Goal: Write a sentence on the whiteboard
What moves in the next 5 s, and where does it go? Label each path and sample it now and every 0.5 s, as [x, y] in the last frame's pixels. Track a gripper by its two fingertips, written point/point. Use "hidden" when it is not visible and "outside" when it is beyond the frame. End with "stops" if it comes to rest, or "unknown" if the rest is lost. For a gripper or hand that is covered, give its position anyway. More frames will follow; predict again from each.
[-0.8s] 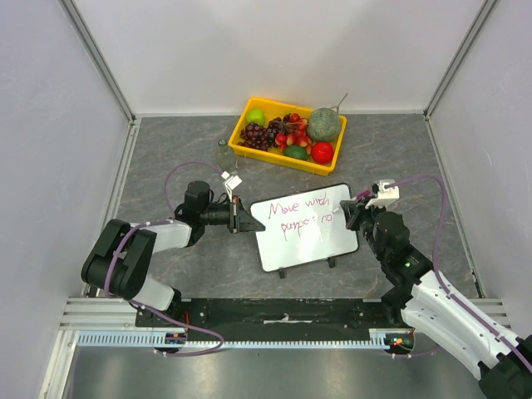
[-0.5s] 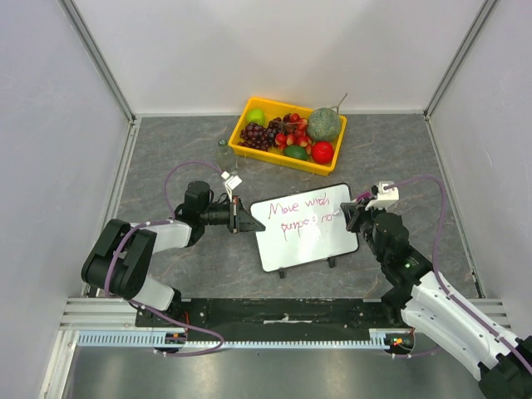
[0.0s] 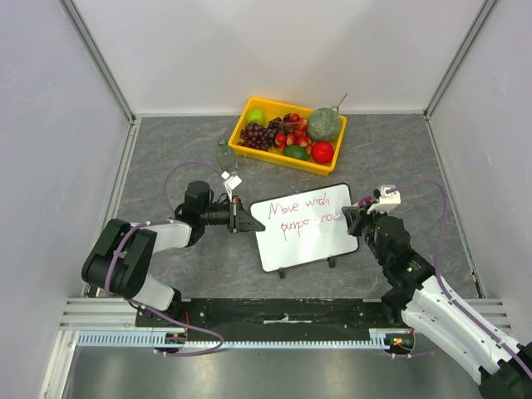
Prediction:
white marker with magenta cap: [355, 207] [355, 205] [355, 203] [357, 206] [357, 204] [356, 201] [355, 199] [350, 208] [349, 238] [350, 263] [350, 273]
robot's left gripper: [264, 228]/[264, 228] [264, 228]/[264, 228] [264, 228]/[264, 228] [264, 228]/[264, 228] [264, 228]/[264, 228] [264, 228]/[264, 228] [264, 228]/[264, 228] [251, 223]/[259, 227] [224, 200]/[239, 205] [216, 187]/[233, 190] [217, 190]/[234, 193]
robot's right gripper: [347, 208]/[347, 208] [347, 203]/[347, 203] [348, 202]/[348, 202] [349, 207]/[349, 207] [349, 206]/[349, 206] [350, 202]/[350, 202] [347, 199]/[347, 199] [339, 209]/[339, 209] [340, 242]/[340, 242] [338, 263]/[345, 265] [335, 256]/[356, 261]

